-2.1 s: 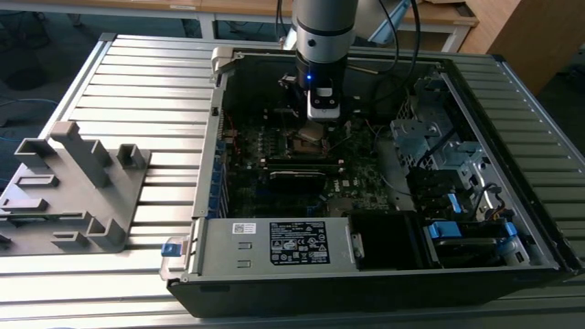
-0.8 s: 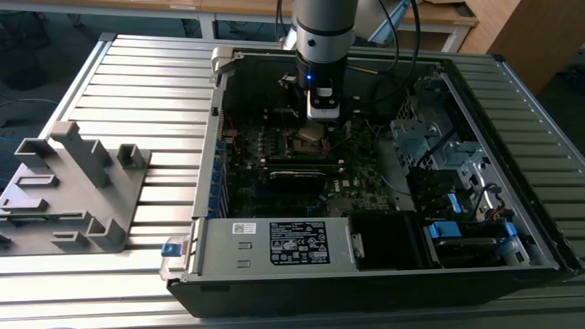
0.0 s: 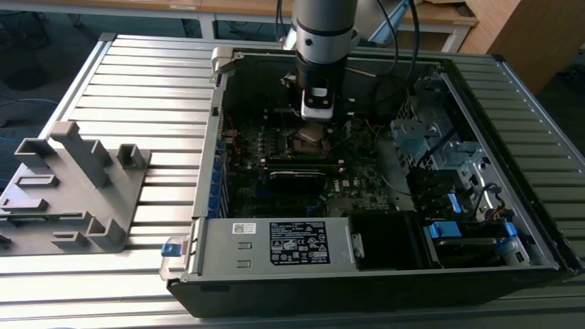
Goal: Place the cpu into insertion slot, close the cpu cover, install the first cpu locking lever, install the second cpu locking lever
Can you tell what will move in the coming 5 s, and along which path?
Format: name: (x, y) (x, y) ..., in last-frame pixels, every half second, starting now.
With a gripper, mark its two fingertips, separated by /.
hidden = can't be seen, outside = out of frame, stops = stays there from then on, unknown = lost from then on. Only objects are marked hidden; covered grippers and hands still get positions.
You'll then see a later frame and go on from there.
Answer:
gripper: (324, 138)/(305, 128) (324, 140)/(306, 128) (324, 141)/(307, 129) (323, 143)/(308, 129) (323, 144)/(309, 129) (322, 145)/(310, 130) (321, 146)/(310, 130) (321, 146)/(310, 130) stops

